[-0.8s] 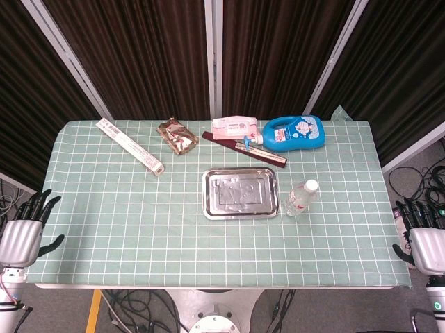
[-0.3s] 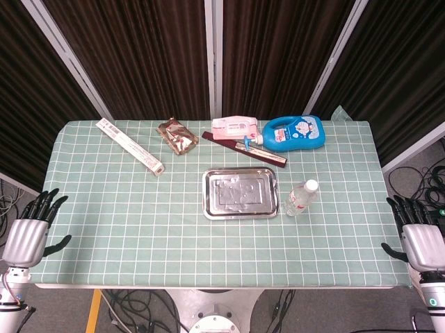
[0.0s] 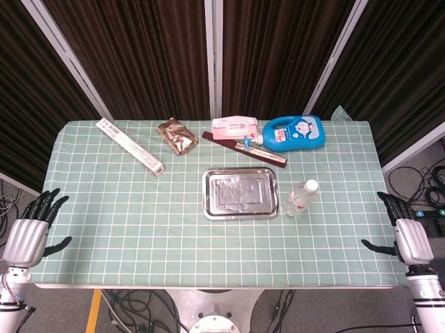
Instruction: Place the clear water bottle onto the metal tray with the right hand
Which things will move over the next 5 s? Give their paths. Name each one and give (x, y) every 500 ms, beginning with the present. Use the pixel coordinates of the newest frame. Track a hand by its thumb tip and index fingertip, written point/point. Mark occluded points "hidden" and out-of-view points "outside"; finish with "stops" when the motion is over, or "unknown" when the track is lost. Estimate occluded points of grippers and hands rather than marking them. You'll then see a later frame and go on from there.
clear water bottle: (300, 198) (300, 198) (300, 198) (300, 198) (299, 198) (299, 197) (313, 191) (325, 185) (324, 183) (310, 184) (299, 186)
right robot hand: (362, 241)/(378, 193) (327, 218)/(341, 178) (305, 213)/(316, 175) (288, 209)/(297, 174) (283, 206)/(289, 180) (284, 202)/(286, 189) (296, 194)/(299, 183) (306, 189)/(309, 177) (305, 186)/(308, 173) (292, 188)/(294, 175) (281, 191)/(283, 178)

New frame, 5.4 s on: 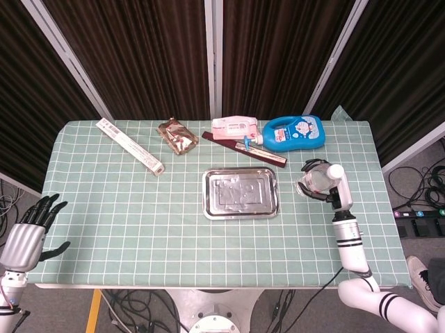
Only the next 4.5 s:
clear water bottle: (318, 180) (314, 189) (303, 187) (299, 188) (288, 186) (262, 182) (245, 184) (245, 187) stops
right robot hand: (299, 182)/(302, 170) (297, 191)/(300, 181) (285, 191)/(288, 178) (281, 192)/(284, 180) (270, 191)/(273, 179) (246, 189)/(251, 175) (233, 191)/(238, 178) (233, 197)/(238, 173) (237, 204)/(242, 161) (289, 208)/(292, 162)

